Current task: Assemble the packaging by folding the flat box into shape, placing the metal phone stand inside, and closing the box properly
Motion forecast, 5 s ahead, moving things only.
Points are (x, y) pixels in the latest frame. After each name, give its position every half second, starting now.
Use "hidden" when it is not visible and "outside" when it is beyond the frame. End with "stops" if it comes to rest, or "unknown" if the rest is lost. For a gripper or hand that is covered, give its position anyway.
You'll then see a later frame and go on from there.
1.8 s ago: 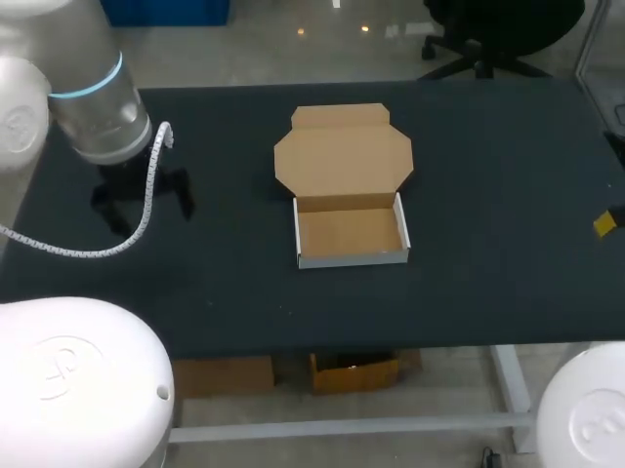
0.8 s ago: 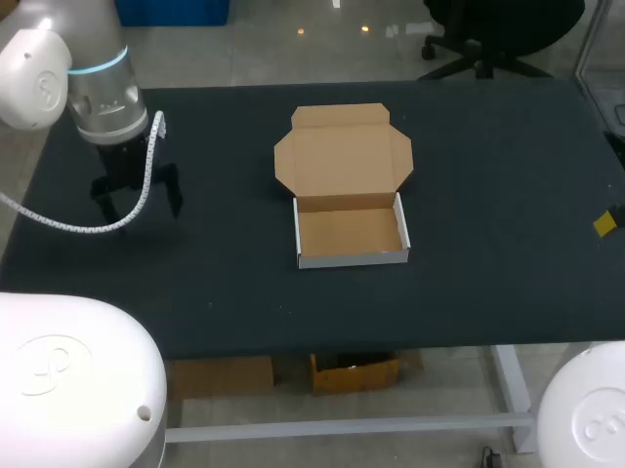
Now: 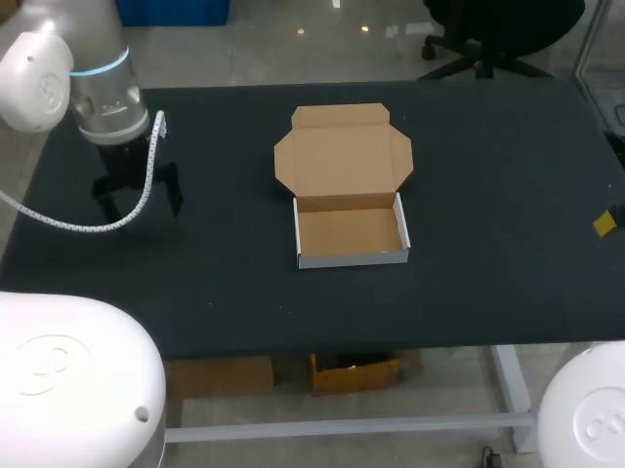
robot's left gripper: (147, 216) (148, 207) (143, 197) (136, 190) (131, 183) (130, 177) (127, 171) (123, 167) (123, 167) (120, 163) (117, 160)

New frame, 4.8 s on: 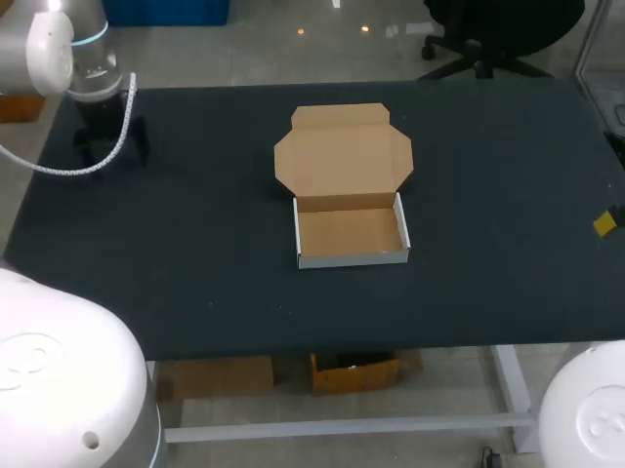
robot's left gripper: (119, 162) (116, 158) (115, 154) (114, 152) (113, 149) (110, 146) (108, 144) (108, 142) stops

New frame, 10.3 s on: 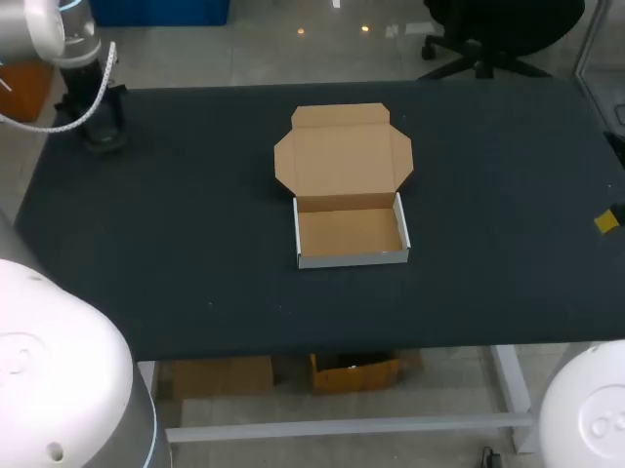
dark metal phone stand: (103, 136) (100, 138) (100, 139) (100, 140) (103, 143) (117, 146) (134, 152) (142, 156) (155, 161) (184, 171) (216, 181)
robot's left gripper: (101, 128) (100, 130) (99, 131) (98, 131) (102, 135) (119, 137) (138, 144) (145, 149) (149, 151) (187, 164) (220, 174)
robot's right gripper: (623, 216) outside outside outside outside outside (623, 225) stops

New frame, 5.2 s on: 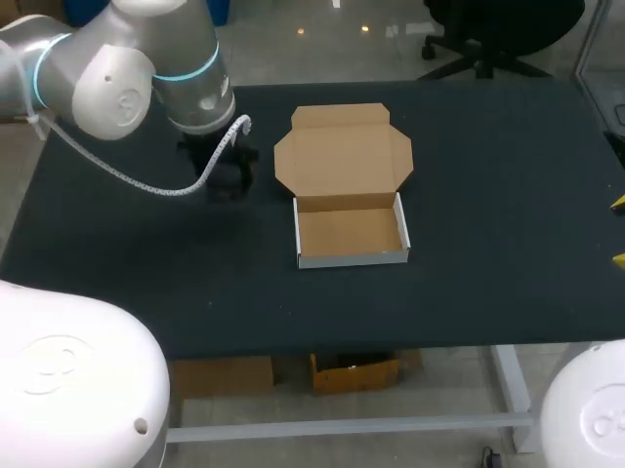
dark metal phone stand: (228, 184) (243, 187) (258, 190) (270, 193) (283, 196) (304, 199) (333, 210) (347, 226) (352, 233) stops
robot's left gripper: (230, 177) (247, 180) (261, 183) (280, 187) (281, 186) (306, 191) (337, 203) (348, 219) stops
robot's right gripper: (623, 229) (601, 221) (587, 217) stops

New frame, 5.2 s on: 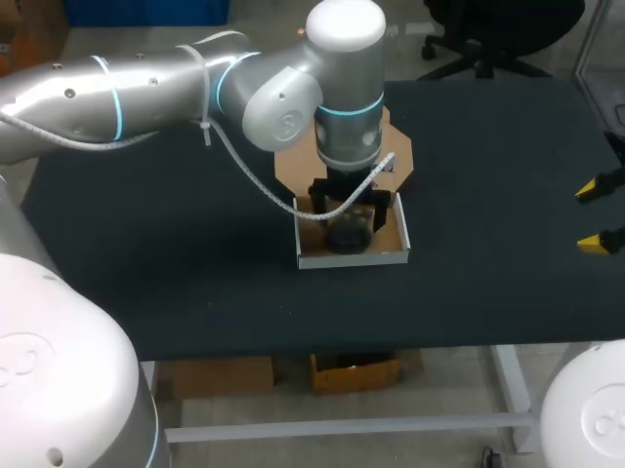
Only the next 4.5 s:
dark metal phone stand: (349, 236) (349, 236) (349, 236) (350, 236) (350, 246) (351, 256) (352, 267) (353, 280) stops
cardboard box with lid: (345, 186) (345, 187) (345, 187) (345, 187) (346, 195) (348, 202) (349, 210) (351, 220) stops
robot's left gripper: (350, 221) (354, 226) (354, 226) (355, 231) (359, 244) (363, 261) (365, 279) (367, 292) (367, 295) (368, 279)

